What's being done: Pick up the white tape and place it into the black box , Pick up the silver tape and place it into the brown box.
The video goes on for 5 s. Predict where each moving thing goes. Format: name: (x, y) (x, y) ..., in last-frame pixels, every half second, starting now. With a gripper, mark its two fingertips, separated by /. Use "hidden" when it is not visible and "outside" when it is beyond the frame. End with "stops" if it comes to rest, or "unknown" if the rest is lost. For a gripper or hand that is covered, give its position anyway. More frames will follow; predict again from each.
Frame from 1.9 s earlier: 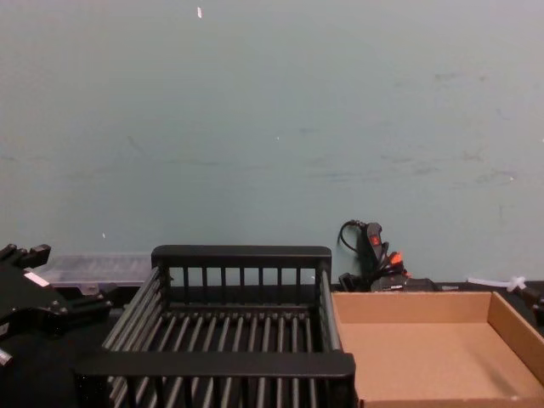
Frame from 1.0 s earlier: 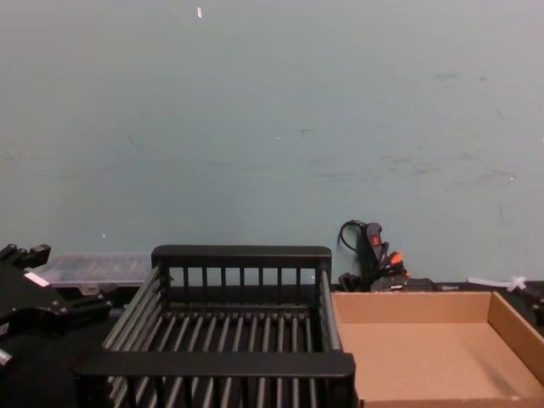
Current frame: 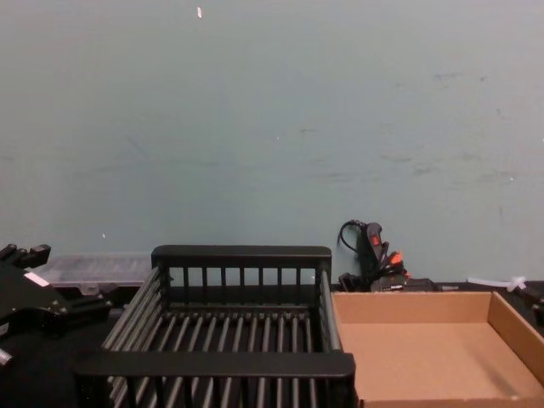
right gripper: (520, 293)/(542, 258) (532, 300)/(542, 263) (537, 329)/(542, 289) (532, 366)/(542, 321) outside outside outside outside outside outside outside

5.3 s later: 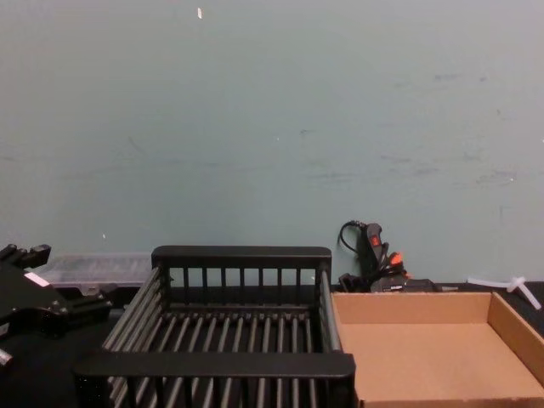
silver tape roll: hidden hidden hidden hidden (474, 300) (448, 313) (434, 327) (436, 343) (438, 351) stops
right gripper: outside outside outside outside (480, 280)/(495, 270) (455, 295)/(468, 287) (439, 309)/(452, 301) (431, 312)/(455, 300) (420, 315)/(465, 295) (417, 315)/(472, 293) (422, 320)/(481, 295)

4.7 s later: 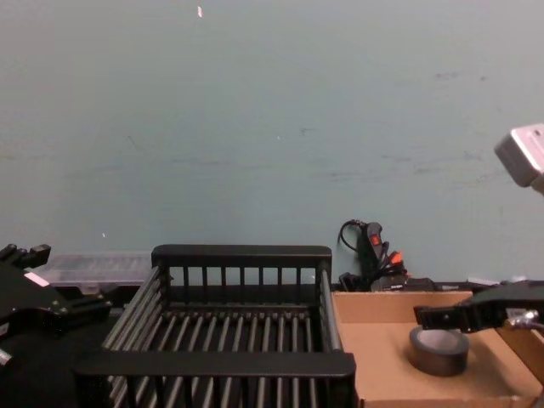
right gripper: (416, 314)/(474, 292) (426, 324)/(486, 298) (434, 385)/(496, 346) outside outside outside outside outside outside outside outside

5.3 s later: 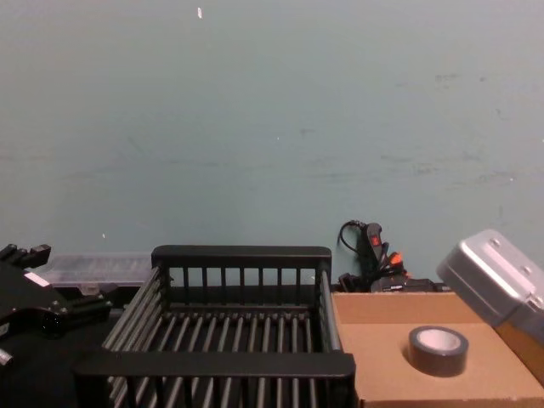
white tape roll: hidden hidden hidden (375, 398) (360, 326) (323, 303) (290, 287) (275, 296) (263, 314) (260, 355) (260, 355)
right gripper: outside outside outside (392, 372)/(403, 362) (378, 289)/(388, 280) (341, 272)/(351, 265) (309, 261)/(318, 255) (294, 271)/(303, 266) (280, 280)/(293, 272) (270, 285)/(302, 266) (270, 284)/(322, 257)

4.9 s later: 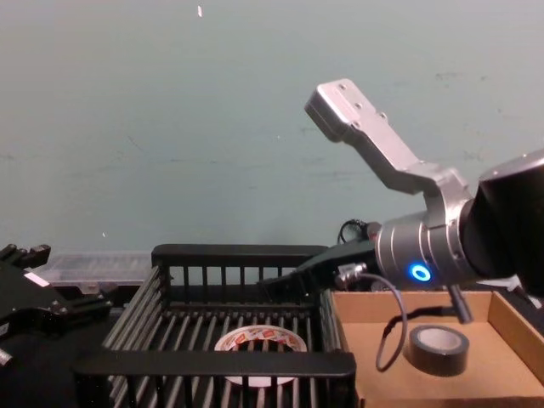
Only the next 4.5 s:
right gripper: (261, 288)/(312, 262) (306, 267)/(361, 238) (351, 245)/(409, 215) (410, 268)/(471, 232) (472, 303)/(534, 259) (473, 311)/(536, 268) (475, 319)/(538, 276) stops

